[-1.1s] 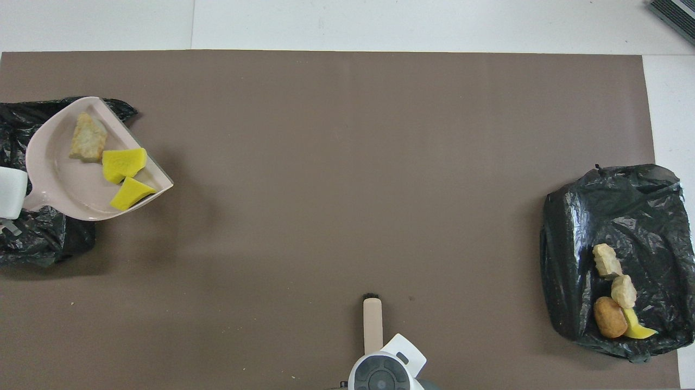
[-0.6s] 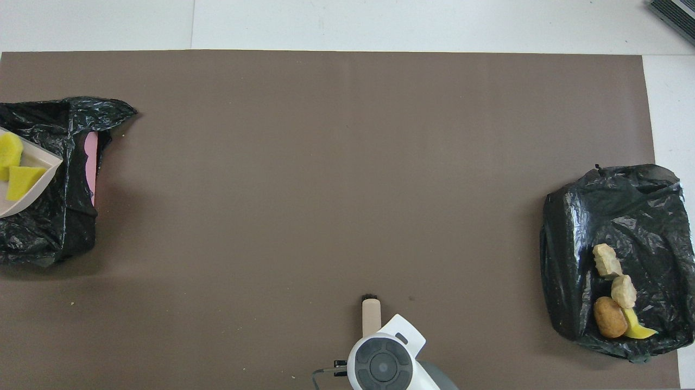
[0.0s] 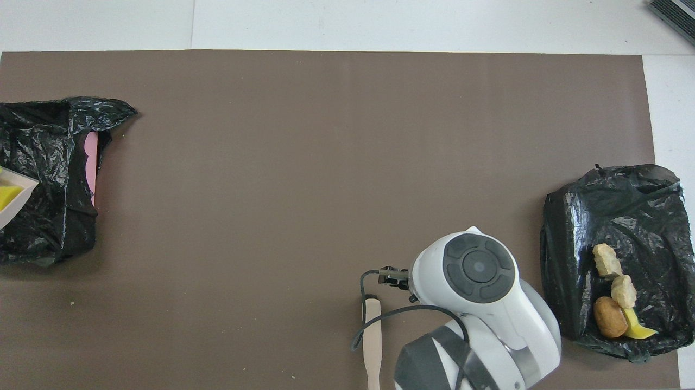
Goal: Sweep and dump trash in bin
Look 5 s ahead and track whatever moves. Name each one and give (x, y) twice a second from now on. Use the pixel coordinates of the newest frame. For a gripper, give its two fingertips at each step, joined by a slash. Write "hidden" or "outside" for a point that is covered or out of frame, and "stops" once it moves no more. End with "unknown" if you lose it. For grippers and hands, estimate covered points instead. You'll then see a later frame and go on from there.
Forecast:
pale pink dustpan: (2, 197) (3, 230) (6, 250) (4, 236) (3, 227) (4, 232) (6, 240) (21, 215) (51, 172) (118, 146) (205, 142)
yellow sponge piece: hidden (1, 203) (18, 212) (14, 211) (17, 201) (52, 189) (54, 188) (54, 188) hidden (54, 188) (54, 188)
yellow sponge piece: (7, 197) (10, 222) (19, 229) (31, 227) stops
robot's left gripper: outside outside outside outside outside outside outside outside outside (93, 191)/(75, 189) (183, 189)/(167, 187)
robot's right gripper: (442, 287)/(396, 279) (493, 238)/(444, 229) (598, 207)/(546, 199) (694, 196)/(633, 189) outside/(681, 198) outside/(674, 197) stops

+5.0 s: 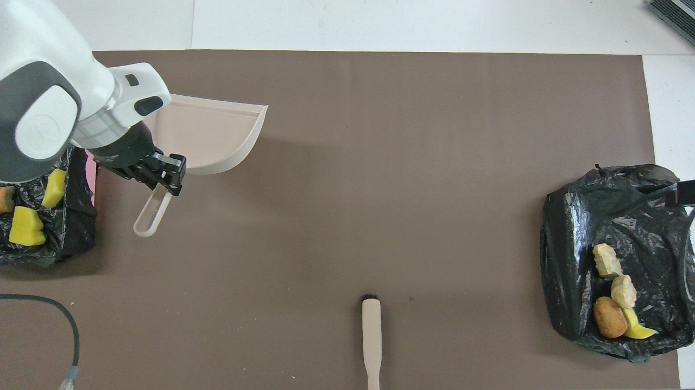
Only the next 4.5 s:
pale pink dustpan: (202, 142) (283, 150) (328, 158) (348, 173) (357, 175) stops
robot's left gripper: (180, 189)/(164, 187) (276, 198)/(261, 197) (321, 210)/(306, 209) (353, 222)/(339, 221) (366, 218)/(353, 219) (370, 212)/(343, 213) (330, 196)/(285, 198) (223, 173)/(172, 168) (150, 167)/(92, 155) (78, 196)/(10, 187)

